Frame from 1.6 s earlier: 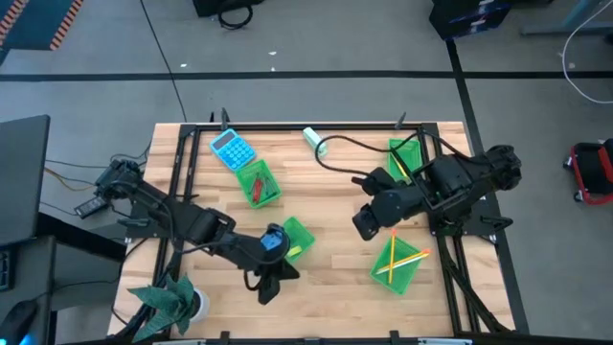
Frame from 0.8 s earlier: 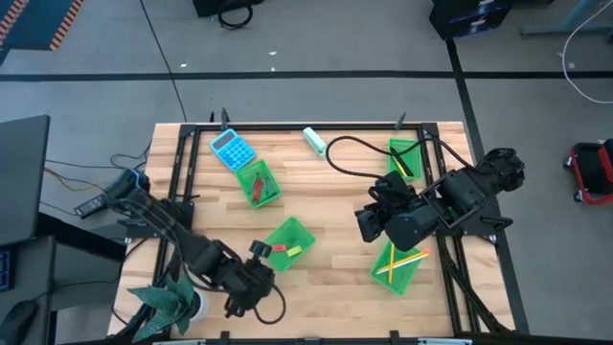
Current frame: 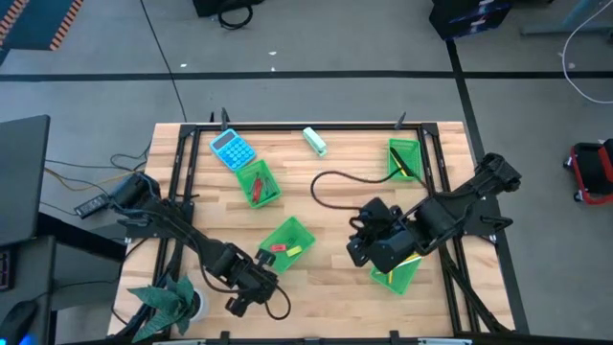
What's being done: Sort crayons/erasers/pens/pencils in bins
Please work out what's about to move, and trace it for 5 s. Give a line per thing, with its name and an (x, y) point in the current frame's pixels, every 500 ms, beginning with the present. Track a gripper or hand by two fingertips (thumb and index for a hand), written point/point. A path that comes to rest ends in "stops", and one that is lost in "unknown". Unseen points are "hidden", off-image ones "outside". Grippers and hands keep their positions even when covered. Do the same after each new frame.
robot's left gripper: (265, 287)/(261, 294) (260, 274)/(256, 281) (263, 273)/(259, 279) (261, 273)/(259, 278) (262, 284)/(262, 285) (269, 288)/(269, 289) (276, 252)/(276, 254) (265, 317)/(263, 320) (271, 335)/(269, 343) (273, 327)/(271, 338) (271, 321)/(269, 331)
robot's right gripper: (351, 237)/(359, 230) (353, 244)/(361, 238) (352, 241)/(360, 234) (351, 237)/(359, 230) (352, 231)/(360, 225) (353, 234)/(361, 228) (366, 229)/(373, 222) (363, 224)/(371, 217) (362, 225)/(370, 219) (361, 232)/(369, 226) (361, 233)/(369, 227)

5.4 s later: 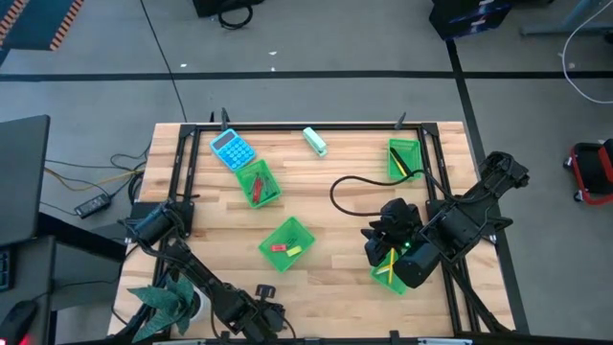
robot's left gripper: (272, 318)/(269, 328) (271, 311)/(269, 320) (270, 312)/(268, 318) (269, 315)/(268, 318) (269, 311)/(265, 318) (267, 310)/(265, 315) (269, 309)/(268, 311) (268, 302)/(267, 304) (272, 261)/(271, 263) (267, 212)/(267, 214) (256, 184)/(257, 186)

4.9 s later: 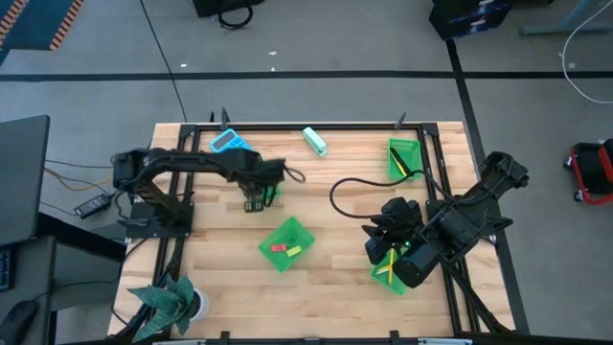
robot's left gripper: (256, 188)/(256, 189) (251, 183)/(251, 185) (250, 185)/(250, 189) (263, 180)/(263, 184) (267, 185)/(267, 185) (266, 178)/(266, 178) (270, 197)/(270, 197) (250, 189)/(250, 189) (246, 194)/(246, 194) (244, 195)/(244, 195) (243, 200)/(243, 200)
robot's right gripper: (364, 227)/(371, 220) (367, 230)/(375, 224) (364, 224)/(372, 218) (358, 210)/(367, 207) (368, 200)/(368, 200) (379, 193)/(379, 193) (377, 202)/(377, 202) (377, 189)/(377, 189) (376, 187)/(376, 187) (378, 185)/(378, 185) (376, 195)/(376, 195)

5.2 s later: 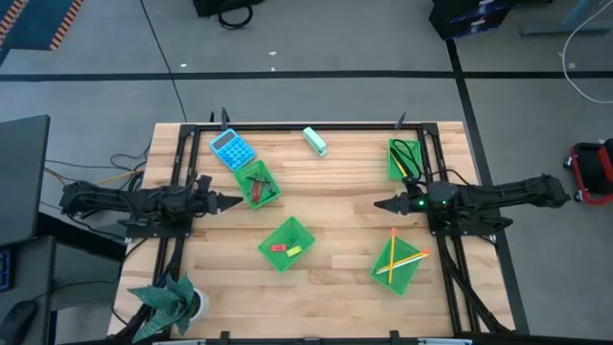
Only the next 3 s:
human hand: outside outside outside outside outside (2, 325)/(25, 295) (0, 332)/(14, 303)

